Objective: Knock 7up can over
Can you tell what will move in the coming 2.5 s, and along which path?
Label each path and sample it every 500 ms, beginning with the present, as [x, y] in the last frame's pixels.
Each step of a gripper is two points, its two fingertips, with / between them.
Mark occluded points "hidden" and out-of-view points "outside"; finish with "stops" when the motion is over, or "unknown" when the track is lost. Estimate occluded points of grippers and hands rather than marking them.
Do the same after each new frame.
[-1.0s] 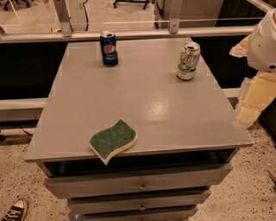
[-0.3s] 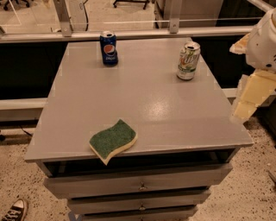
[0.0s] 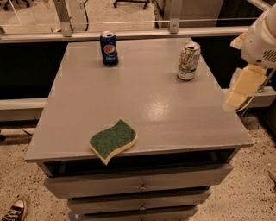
white and green 7up can: [188, 61] [188, 61] [188, 61] [188, 61] [182, 62] [162, 74]
robot gripper: [229, 107]/[232, 44] [214, 93]/[227, 42] [202, 85]/[220, 44] [189, 84]/[203, 50] [177, 86]/[187, 55] [175, 82]/[178, 45]

